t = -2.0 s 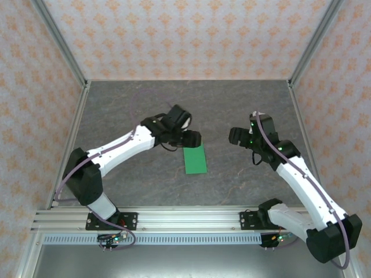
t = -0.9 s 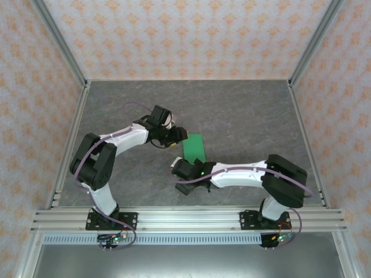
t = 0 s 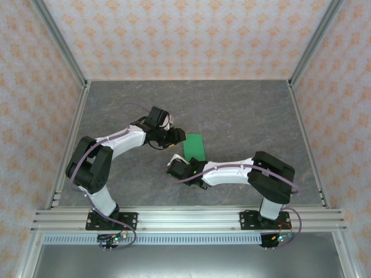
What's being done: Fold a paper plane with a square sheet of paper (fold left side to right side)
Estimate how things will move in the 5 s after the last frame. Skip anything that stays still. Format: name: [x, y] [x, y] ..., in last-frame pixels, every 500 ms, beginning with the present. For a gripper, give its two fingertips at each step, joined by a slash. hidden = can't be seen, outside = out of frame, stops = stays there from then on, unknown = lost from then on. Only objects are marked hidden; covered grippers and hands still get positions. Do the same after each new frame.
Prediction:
robot's left gripper: [177, 143]/[185, 139] [177, 143]/[185, 140] [194, 137]/[200, 135] [194, 146]/[199, 145] stops
robot's right gripper: [188, 172]/[194, 163] [190, 167]/[190, 167] [189, 167]/[189, 166] [190, 167]/[191, 167] [197, 161]/[197, 160] [198, 160]/[198, 159] stops

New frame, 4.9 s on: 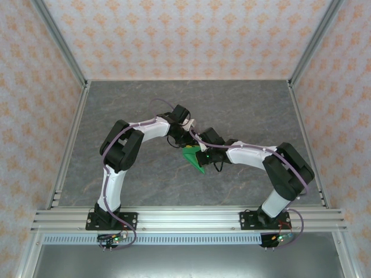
robot's left gripper: [194, 147]/[199, 146] [194, 147]/[199, 146] [194, 146]/[200, 145] [185, 133]/[192, 131] [187, 146]/[189, 145] [191, 154]/[192, 153] [189, 158]/[190, 158] stops
robot's right gripper: [199, 158]/[200, 158] [199, 161]/[200, 160] [199, 161]/[199, 160] [197, 159]/[197, 159] [197, 159]/[197, 159] [197, 159]/[197, 159] [197, 159]/[197, 159] [194, 152]/[201, 151] [189, 164]/[194, 165] [190, 166]/[195, 167] [191, 169]/[196, 169]

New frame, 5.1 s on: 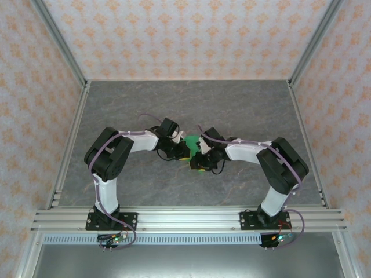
robot's left gripper: [189, 158]/[190, 158] [189, 159]/[191, 158] [189, 158]/[191, 158] [190, 157]/[191, 157] [196, 163]/[196, 163] [196, 165]/[196, 165] [195, 164]/[195, 164] [187, 158]/[187, 158] [175, 150]/[175, 150] [166, 146]/[173, 142] [178, 149]/[185, 144]
robot's right gripper: [192, 169]/[197, 170] [200, 177]/[206, 177] [198, 169]/[199, 169] [199, 171]/[200, 171] [199, 172]/[200, 172] [199, 172]/[200, 172] [200, 172]/[200, 172] [198, 171]/[199, 171] [198, 170]/[198, 170] [201, 157]/[205, 157] [192, 165]/[202, 160]

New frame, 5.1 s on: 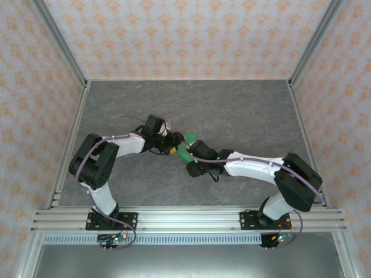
robot's left gripper: [179, 149]/[185, 143] [181, 145]/[187, 139] [182, 143]/[188, 137] [172, 136]/[180, 129] [171, 146]/[176, 142] [180, 150]/[185, 146] [183, 151]/[188, 147] stops
robot's right gripper: [191, 168]/[201, 162] [191, 165]/[199, 159] [193, 162]/[198, 158] [194, 162]/[195, 161] [192, 161]/[193, 160] [191, 162]/[192, 162] [191, 162]/[192, 162] [190, 163]/[192, 162] [191, 155]/[196, 154] [191, 147]/[195, 148] [191, 149]/[193, 150]

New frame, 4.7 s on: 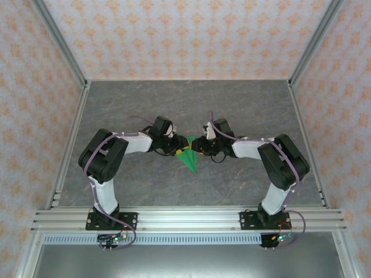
robot's left gripper: [184, 150]/[188, 147] [184, 150]/[188, 147] [184, 150]/[188, 147] [184, 150]/[188, 147] [184, 150]/[188, 147] [184, 150]/[188, 147] [184, 150]/[188, 147] [185, 148]/[186, 147] [189, 145]/[190, 145] stops

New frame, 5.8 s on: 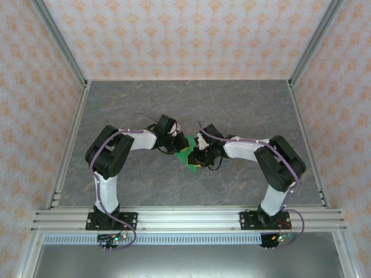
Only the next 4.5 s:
robot's left gripper: [188, 147]/[189, 147] [188, 147]/[189, 147] [188, 148]/[189, 147] [188, 148]/[189, 148] [188, 148]/[189, 148] [188, 148]/[189, 148] [188, 148]/[189, 148] [188, 145]/[189, 145] [192, 151]/[192, 151] [193, 157]/[193, 157]
robot's right gripper: [188, 164]/[192, 164] [189, 165]/[192, 166] [190, 167]/[193, 167] [192, 169]/[195, 170] [195, 174]/[198, 174] [192, 167]/[194, 167] stops

